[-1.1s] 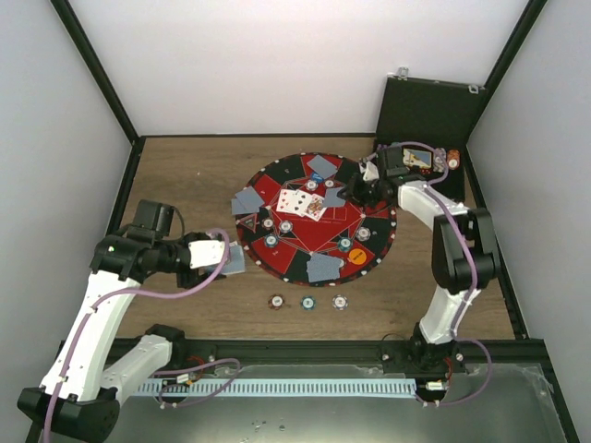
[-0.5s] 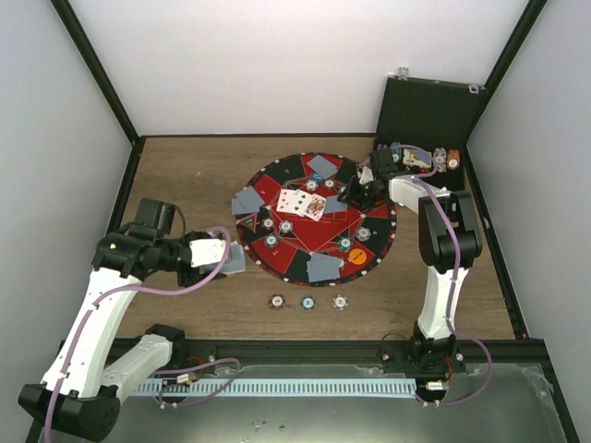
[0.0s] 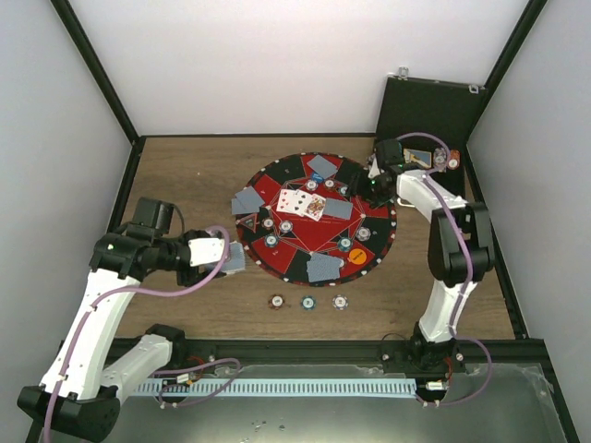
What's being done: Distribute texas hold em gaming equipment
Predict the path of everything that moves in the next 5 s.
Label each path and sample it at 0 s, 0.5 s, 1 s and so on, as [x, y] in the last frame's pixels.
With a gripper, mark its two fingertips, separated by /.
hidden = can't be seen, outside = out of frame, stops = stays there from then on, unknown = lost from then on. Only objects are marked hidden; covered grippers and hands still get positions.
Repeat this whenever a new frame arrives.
blue-backed playing card: [228, 258] [228, 258] [228, 258] [229, 258] [234, 257] [249, 249] [305, 215] [322, 212] [330, 217] [333, 220] [333, 221]
deck of blue-backed cards: [227, 259] [227, 260] [227, 260] [227, 260] [227, 259] [227, 259] [228, 256] [220, 260] [211, 266] [204, 272] [204, 275]
robot's left gripper: [222, 249]/[225, 273] [222, 249]/[224, 274] [222, 249]/[225, 274] [223, 250]/[225, 275] [222, 250]/[225, 274] [221, 250]/[224, 274] [222, 246]/[225, 270] [215, 244]/[219, 264] [201, 255]/[205, 274] [199, 266]/[203, 284] [193, 259]/[203, 289]
robot's right gripper: [346, 193]/[362, 199] [274, 212]/[298, 217] [229, 254]/[249, 255] [217, 260]/[235, 262] [237, 254]/[246, 257] [249, 248]/[249, 248] [301, 216]/[301, 216] [337, 213]/[337, 213] [336, 216]/[337, 217] [334, 206]/[355, 216] [341, 198]/[367, 207]

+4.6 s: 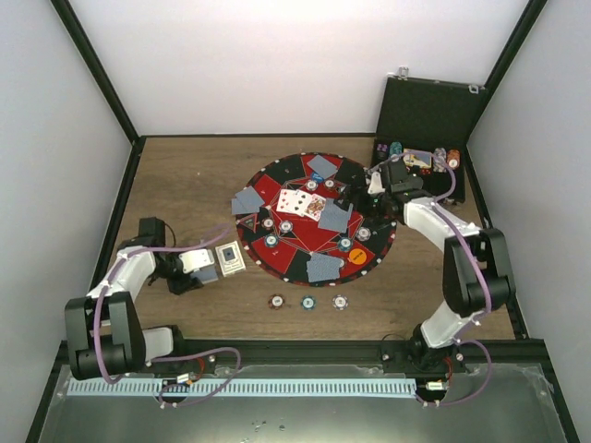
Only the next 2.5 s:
robot's left gripper: [196, 267]/[201, 285] [193, 256]/[203, 287] [180, 193]/[208, 212] [173, 208]/[203, 213] [171, 209]/[203, 211] [169, 201]/[202, 201]
robot's right gripper: [335, 201]/[359, 211] [347, 200]/[374, 208] [384, 206]/[418, 214] [398, 210]/[432, 217] [393, 201]/[427, 205] [392, 200]/[426, 203]

